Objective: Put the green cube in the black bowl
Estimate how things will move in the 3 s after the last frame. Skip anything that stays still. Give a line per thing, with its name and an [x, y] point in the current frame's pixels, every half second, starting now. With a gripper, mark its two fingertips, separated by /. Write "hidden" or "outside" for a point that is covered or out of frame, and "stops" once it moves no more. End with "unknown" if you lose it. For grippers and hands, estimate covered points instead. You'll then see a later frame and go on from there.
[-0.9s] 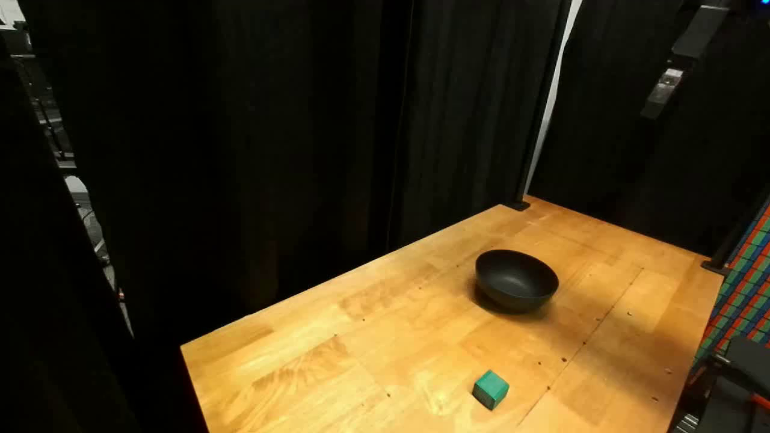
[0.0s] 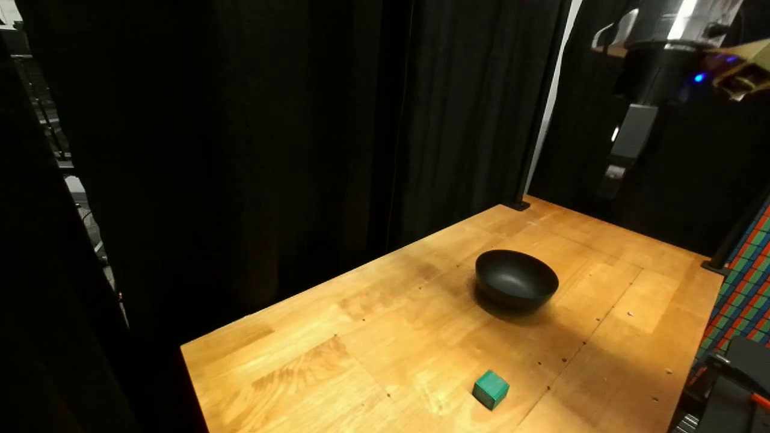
green cube: [490, 390] [490, 390] [490, 390] [490, 390] [490, 365] [491, 334] [492, 315]
robot gripper: [605, 196]/[600, 171] [548, 310]/[542, 260] [515, 372]/[510, 319] [500, 408]/[496, 356] [493, 386]/[493, 345] [489, 349]/[492, 323] [486, 327]/[492, 309]

